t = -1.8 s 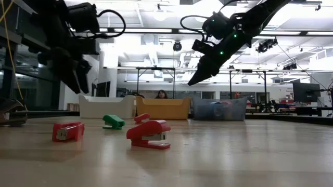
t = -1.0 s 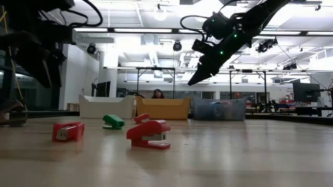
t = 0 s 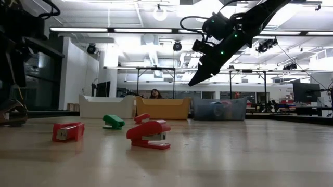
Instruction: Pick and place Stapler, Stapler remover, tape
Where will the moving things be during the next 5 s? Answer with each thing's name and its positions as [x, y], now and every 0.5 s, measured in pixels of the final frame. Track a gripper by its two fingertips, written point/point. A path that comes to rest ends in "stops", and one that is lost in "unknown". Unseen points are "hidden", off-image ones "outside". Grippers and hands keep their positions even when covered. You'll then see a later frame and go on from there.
black stapler: [11, 113] [11, 113] [11, 113] [17, 112] [28, 113] [33, 113] [34, 113] [34, 113] [34, 113] [35, 113] [37, 113]
robot's left gripper: [25, 82]/[12, 80] [4, 95]/outside [6, 105]/outside [11, 107]/[5, 111] [16, 107]/[14, 108] [21, 106]/[21, 106] [24, 105]/[17, 108] [28, 108]/[18, 115] [34, 107]/[28, 111] [33, 108]/[30, 110] [34, 108]/[32, 110]
robot's right gripper: [189, 85]/[190, 85] [189, 85]/[190, 84] [188, 85]/[189, 84] [186, 83]/[187, 83] stops

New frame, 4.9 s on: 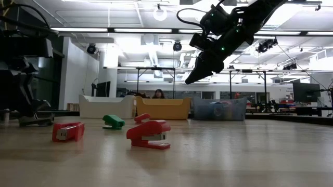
black stapler: [36, 113] [42, 110] [48, 107] [53, 103] [61, 94] [75, 83] [92, 76] [98, 76] [99, 75] [100, 75] [102, 73]
robot's left gripper: [34, 108]/[31, 110] [41, 105]/[40, 106] [48, 101]/[47, 102] [51, 99]/[49, 100] [60, 88]/[59, 90] [73, 79]/[73, 80] [90, 73]/[90, 74] [96, 73]/[95, 74] stops
robot's right gripper: [186, 83]/[186, 82] [186, 83]/[186, 82] [186, 83]/[186, 82] [186, 83]/[186, 82] [189, 87]/[189, 85] [195, 91]/[196, 90] [196, 92]/[197, 90] [195, 91]/[196, 90] [195, 91]/[195, 90] [188, 85]/[189, 85] [181, 89]/[181, 88]

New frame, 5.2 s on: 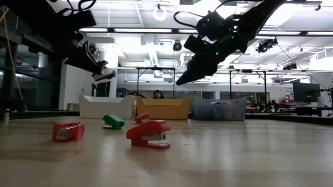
black stapler: [104, 71] [116, 67] [124, 62] [125, 62] [130, 60] [136, 52] [139, 46] [140, 46] [143, 38] [146, 30] [146, 30]
robot's left gripper: [100, 68]/[100, 70] [113, 65]/[113, 66] [120, 62]/[120, 63] [121, 61]/[121, 62] [125, 62]/[125, 63] [133, 52]/[133, 53] [136, 47]/[136, 48] [136, 47]/[136, 48] [140, 39]/[140, 40] [144, 31]/[144, 32] [144, 31]/[144, 32]
robot's right gripper: [177, 84]/[176, 84] [171, 76]/[170, 76] [171, 75]/[169, 75] [171, 73]/[169, 74] [165, 62]/[163, 64] [156, 43]/[155, 44] [147, 41]/[148, 41] [145, 50]/[148, 48] [145, 45]/[148, 44] [144, 31]/[145, 32] [144, 29]/[145, 30]

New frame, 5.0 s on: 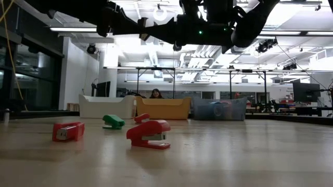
black stapler: [146, 30] [146, 31] [146, 32] [149, 40] [154, 55] [166, 68] [168, 80] [170, 84] hidden hidden hidden
robot's left gripper: [144, 31]/[144, 32] [144, 31]/[144, 32] [143, 34]/[143, 35] [142, 37]/[142, 38] [136, 45]/[136, 50] [121, 47]/[121, 54] [109, 47]/[109, 53] [103, 52]/[104, 57] stops
robot's right gripper: [144, 29]/[145, 30] [144, 30]/[145, 31] [144, 33]/[145, 34] [145, 40]/[147, 40] [150, 53]/[152, 53] [164, 69]/[167, 70] [166, 81]/[169, 82] [169, 85]/[173, 86] stops

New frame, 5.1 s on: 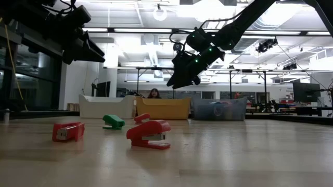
robot's left gripper: [103, 53]/[103, 59] [103, 53]/[104, 59] [103, 53]/[104, 59] [106, 56]/[106, 60] [120, 64]/[120, 68] [134, 80]/[134, 83] [144, 85]/[144, 88] [143, 94]/[143, 97] [141, 102]/[141, 104] [140, 104]/[141, 106] [141, 114]/[142, 117]
robot's right gripper: [168, 85]/[173, 88] [169, 80]/[174, 83] [175, 78]/[179, 81] [189, 88]/[192, 89] [198, 97]/[200, 96] [217, 76]/[217, 78] [235, 76]/[232, 79] [238, 67]/[234, 72] [247, 46]/[243, 51] [256, 40]/[251, 45] [255, 49]/[251, 55]

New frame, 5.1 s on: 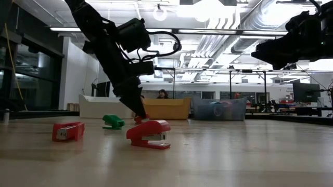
small red stapler: [142, 119] [138, 111] [134, 102] [128, 95] [118, 94] [118, 97] hidden hidden hidden hidden hidden
robot's left gripper: [141, 114]/[142, 117] [142, 119]/[143, 122] [142, 119]/[143, 121] [128, 90]/[128, 92] [115, 94]/[116, 95] [117, 101]/[117, 103] [119, 101]/[120, 103] [121, 82]/[119, 83] [125, 77]/[117, 78] [127, 91]/[108, 94] [124, 106]/[100, 108]

